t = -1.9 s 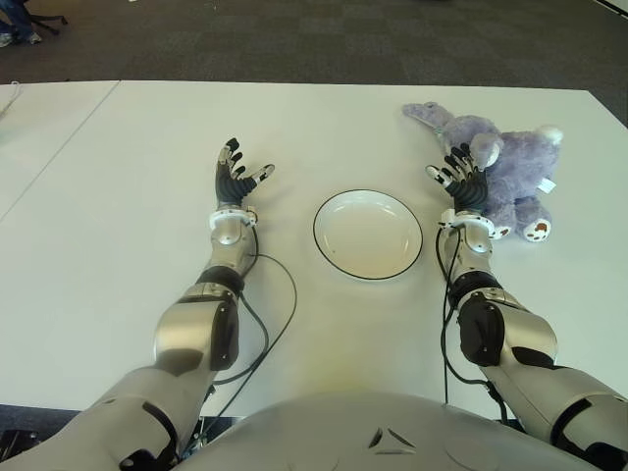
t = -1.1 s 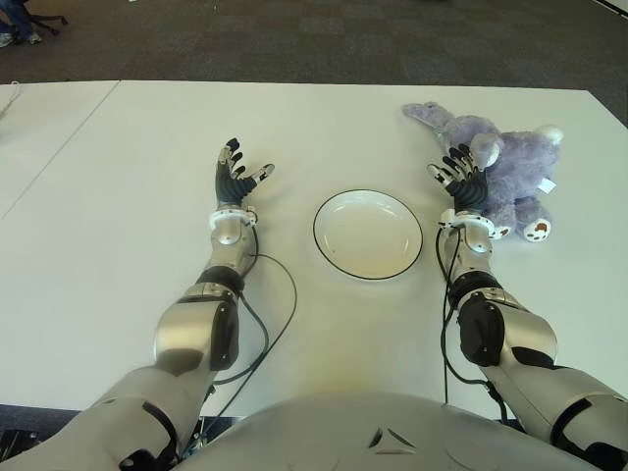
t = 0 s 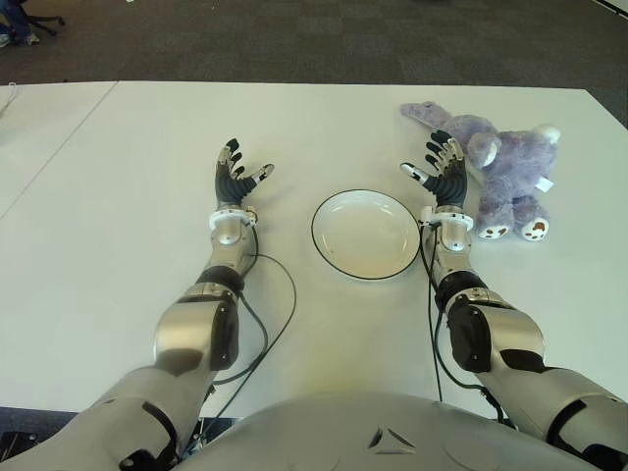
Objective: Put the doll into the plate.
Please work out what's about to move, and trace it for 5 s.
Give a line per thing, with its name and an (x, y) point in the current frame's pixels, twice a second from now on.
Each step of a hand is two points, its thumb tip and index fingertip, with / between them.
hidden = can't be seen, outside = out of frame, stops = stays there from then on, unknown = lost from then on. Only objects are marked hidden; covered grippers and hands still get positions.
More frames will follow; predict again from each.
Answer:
purple plush bunny doll: (500, 167) (500, 167) (500, 167) (503, 165) (503, 165) (503, 165) (503, 165) (503, 165) (503, 165) (511, 164) (515, 164)
white plate with dark rim: (366, 235) (362, 234) (359, 234) (350, 230) stops
right robot hand: (402, 166)/(433, 134) (395, 162)/(422, 128) (397, 155)/(419, 123) (392, 145)/(412, 115) (404, 112)/(431, 82) (405, 113)/(437, 70) (403, 123)/(440, 65) (415, 127)/(441, 72) (428, 139)/(442, 88) (449, 149)/(459, 97) (462, 160)/(466, 110)

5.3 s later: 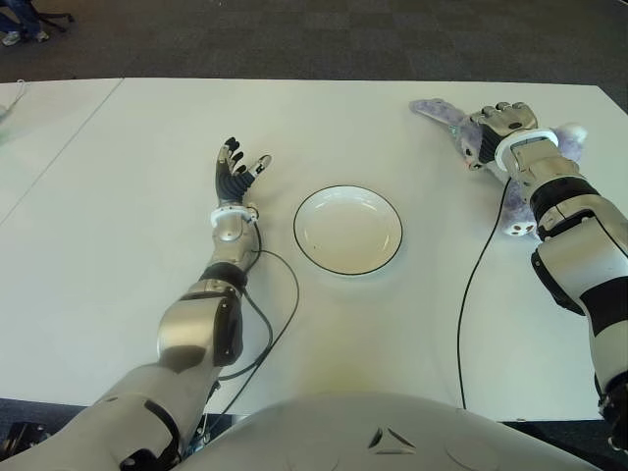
purple plush bunny doll: (518, 164) (520, 165) (522, 165) (524, 166) (519, 166) (504, 165) (490, 163) stops
right robot hand: (469, 167)/(471, 118) (472, 166)/(472, 120) (475, 165)/(474, 122) (477, 165)/(477, 124) (462, 171)/(463, 131) (423, 184)/(420, 146) (385, 197)/(376, 160) (350, 236)/(327, 190) (346, 243)/(320, 197) (352, 230)/(329, 184) (375, 176)/(363, 118)

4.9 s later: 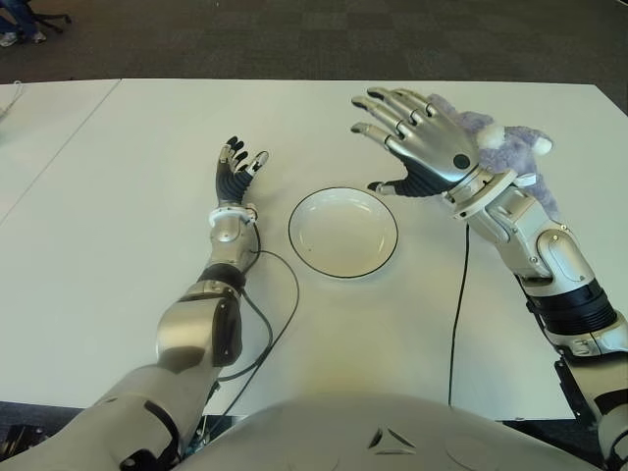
right robot hand: (369, 186)/(352, 130) (400, 133)/(404, 73) (454, 75)/(475, 15) (499, 85)/(522, 34) (519, 118)/(539, 75) (504, 157)/(519, 118) (489, 196)/(499, 160) (493, 190)/(504, 156) (502, 175)/(514, 142) (510, 166)/(523, 132) (514, 163)/(524, 126)

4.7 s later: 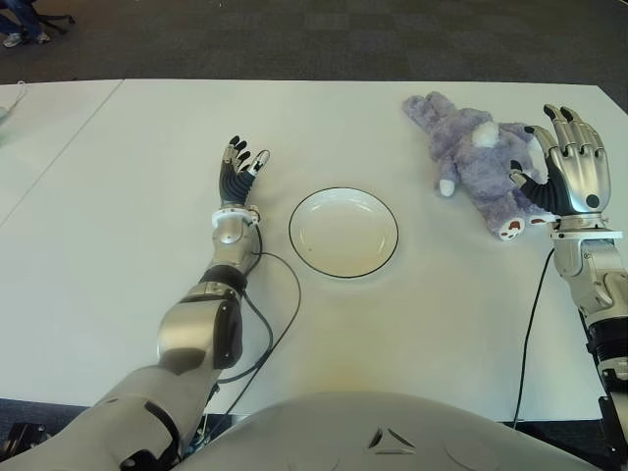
purple plush bunny doll: (484, 163) (484, 162) (468, 153) (463, 152) (456, 151) (445, 149) (422, 148) (379, 150) (365, 153) (371, 156) (380, 160)
right robot hand: (512, 164)/(525, 130) (515, 162)/(524, 124) (486, 155)/(499, 116) (480, 154)/(492, 117) (471, 155)/(485, 120) (455, 161)/(473, 128) (430, 164)/(445, 138) (396, 166)/(406, 145) (386, 168)/(395, 147) (394, 169)/(402, 148) (405, 171)/(412, 150)

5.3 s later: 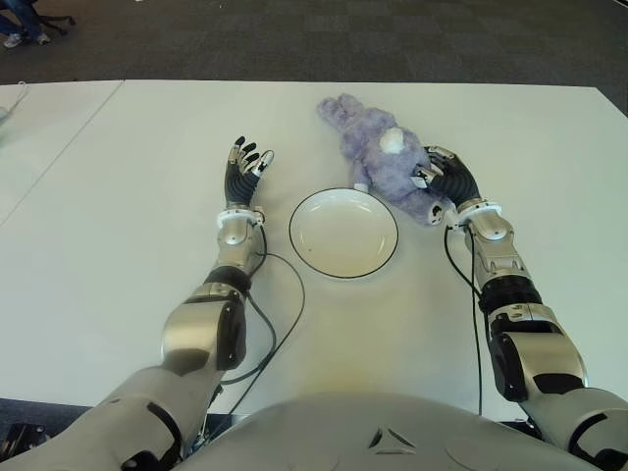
purple plush bunny doll: (389, 161) (405, 164) stops
right robot hand: (416, 170)/(424, 149) (437, 165)/(440, 147) (446, 159)/(441, 142) (452, 156)/(448, 136) (457, 157)/(452, 136) (456, 160)/(449, 142) (443, 172)/(441, 148) (431, 184)/(442, 146) (432, 188)/(444, 147) (434, 192)/(446, 149) (444, 194)/(459, 151)

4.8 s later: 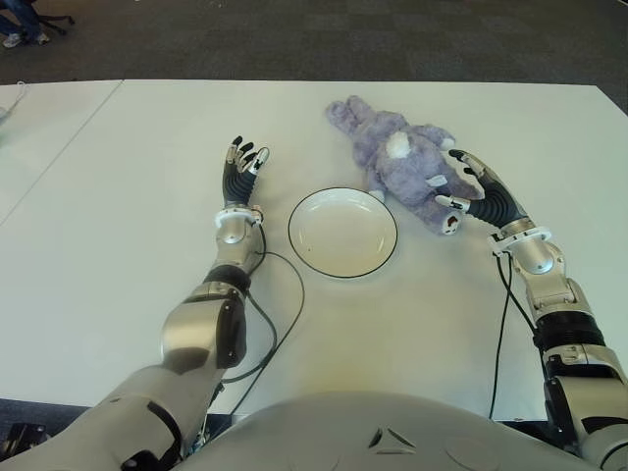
right robot hand: (437, 198)/(449, 152) (454, 188)/(473, 149) (464, 184)/(487, 150) (462, 186)/(486, 153) (460, 186)/(483, 152) (455, 184)/(478, 146) (445, 179)/(467, 134) (435, 177)/(456, 131) (426, 177)/(446, 130) (421, 183)/(439, 141) (415, 187)/(430, 152)

